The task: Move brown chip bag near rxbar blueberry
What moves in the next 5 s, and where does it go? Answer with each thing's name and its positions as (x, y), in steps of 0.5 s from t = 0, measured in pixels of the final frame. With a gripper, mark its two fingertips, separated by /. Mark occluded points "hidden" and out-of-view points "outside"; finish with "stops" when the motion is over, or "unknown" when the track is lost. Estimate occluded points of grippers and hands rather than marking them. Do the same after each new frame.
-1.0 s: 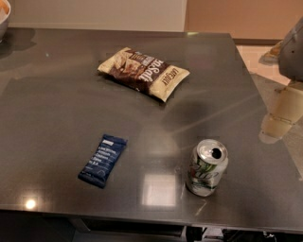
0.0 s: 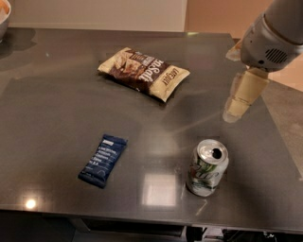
brown chip bag: (143, 74) (143, 74) (143, 74) (143, 74) (143, 74) (143, 74) (143, 73) (142, 72) (140, 69) (139, 73) (134, 81)
robot gripper: (230, 118)/(229, 56) (201, 107)/(205, 53) (178, 97)/(187, 50) (164, 92)/(176, 48) (153, 89)/(166, 48) (149, 91)/(161, 52) (149, 91)/(159, 59) (151, 88)/(158, 68) (155, 85)/(158, 78) (157, 87)/(160, 80) (155, 93)/(157, 86)

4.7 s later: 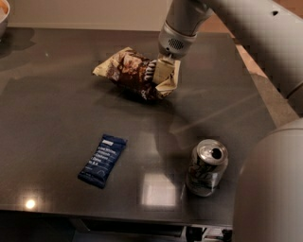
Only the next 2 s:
brown chip bag: (139, 74) (131, 84) (124, 95) (120, 101) (121, 108)
robot gripper: (158, 87)/(160, 80) (153, 96)/(155, 89) (148, 105)/(150, 98) (143, 110)/(145, 99) (141, 110)/(143, 87)

